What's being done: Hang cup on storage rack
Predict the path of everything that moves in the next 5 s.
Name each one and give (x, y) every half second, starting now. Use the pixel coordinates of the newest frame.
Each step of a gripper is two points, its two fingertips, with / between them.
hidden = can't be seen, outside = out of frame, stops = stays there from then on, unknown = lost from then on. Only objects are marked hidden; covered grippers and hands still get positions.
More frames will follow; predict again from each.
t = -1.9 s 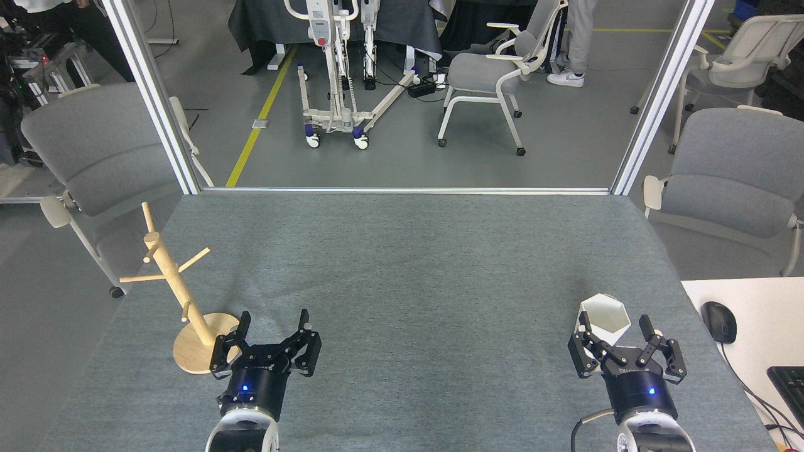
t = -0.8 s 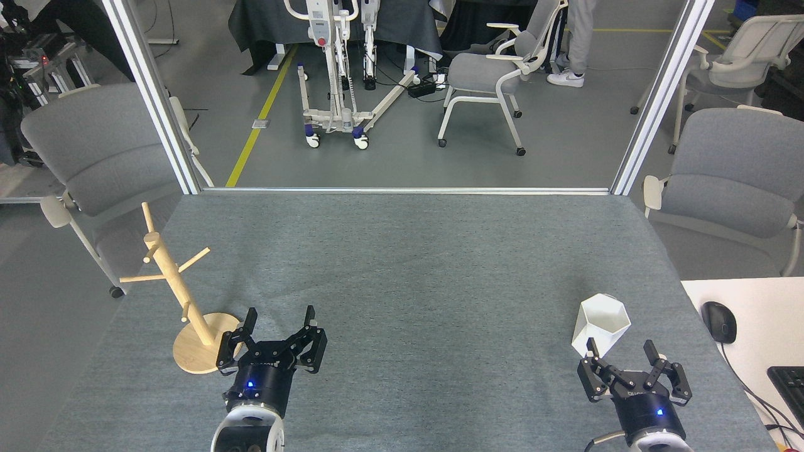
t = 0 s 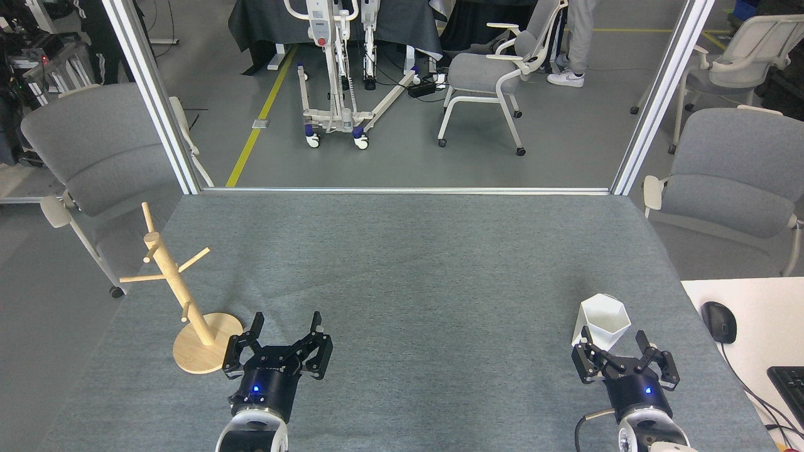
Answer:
white hexagonal cup: (601, 325) (601, 325) (601, 325) (601, 325) (602, 323) (603, 249) (510, 230) (453, 252) (443, 262) (437, 274) (424, 283)
robot's left gripper: (255, 311)/(308, 309) (256, 317)/(308, 315) (257, 323)/(309, 321) (258, 318)/(310, 316) (251, 293)/(306, 291) (271, 297)/(325, 301) (381, 295)/(428, 326) (418, 275)/(459, 311) (424, 262)/(466, 298) (424, 263)/(465, 297) (414, 273)/(451, 303)
robot's right gripper: (635, 335)/(585, 333) (631, 324)/(582, 321) (628, 320)/(580, 317) (627, 316)/(579, 313) (605, 313)/(592, 313) (612, 236)/(601, 236) (510, 212)/(502, 212) (452, 246)/(443, 245) (434, 262)/(425, 261) (436, 271)/(429, 270) (419, 286)/(413, 286)

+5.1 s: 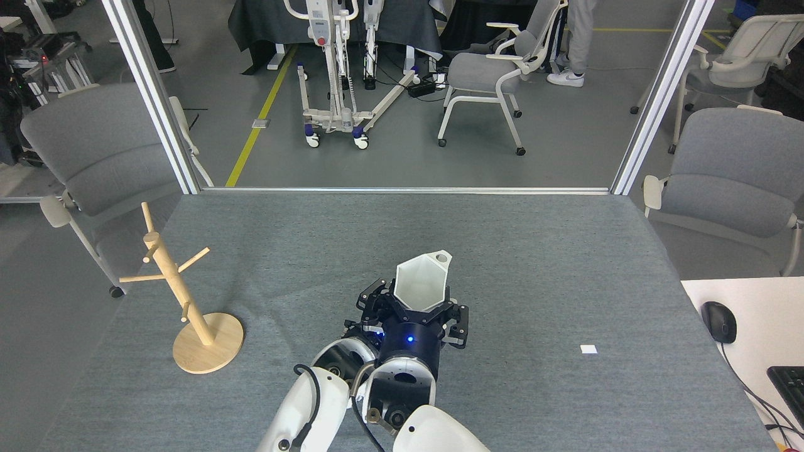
white hexagonal cup: (421, 285) (398, 297) (408, 300) (400, 294) (384, 299) (376, 300) (372, 303) (372, 306) (369, 306) (370, 308) (319, 341)
robot's left gripper: (410, 272)/(448, 301) (376, 288)/(417, 311) (378, 295)/(420, 320) (375, 279)/(420, 303) (341, 304)/(385, 327) (343, 296)/(388, 316) (365, 291)/(370, 293) (371, 301)/(371, 301) (369, 303)/(369, 303) (369, 305)/(369, 305) (342, 328)/(342, 328)
robot's right gripper: (418, 289)/(412, 288) (404, 305)/(398, 306) (409, 307)/(404, 307) (400, 299)/(395, 299) (387, 306)/(384, 306) (373, 318)/(371, 318) (366, 319)/(365, 319) (376, 323)/(362, 321) (409, 301)/(355, 293) (415, 271)/(361, 261) (596, 233)/(546, 228)

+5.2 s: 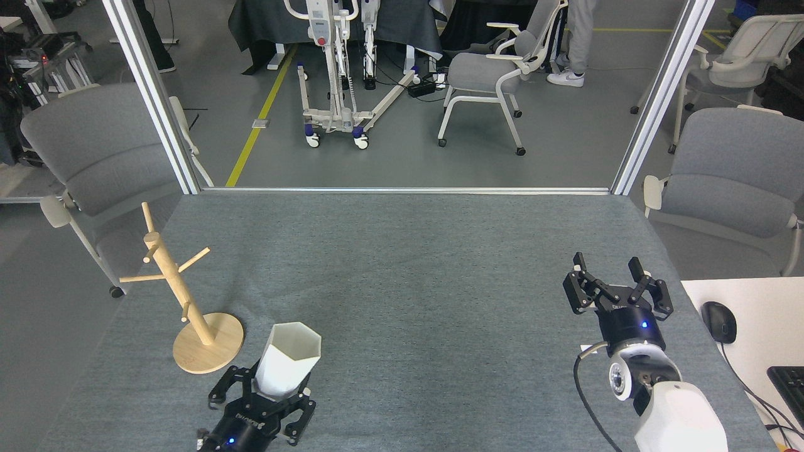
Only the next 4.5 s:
white hexagonal cup: (288, 359) (97, 377) (54, 313) (82, 284) (102, 290) (119, 299) (143, 299) (153, 307) stops
robot's left gripper: (280, 355)/(280, 355) (75, 378)/(75, 378) (41, 309)/(41, 309) (82, 280)/(82, 280) (89, 293)/(89, 293) (106, 297)/(106, 297) (118, 297)/(160, 298) (125, 329)/(186, 328) (173, 355)/(228, 356) (286, 275)/(337, 280)
robot's right gripper: (631, 266)/(580, 264) (636, 298)/(584, 297) (626, 303)/(575, 300) (626, 301)/(575, 298) (626, 296)/(575, 293) (623, 295)/(573, 291) (619, 295)/(569, 292) stops

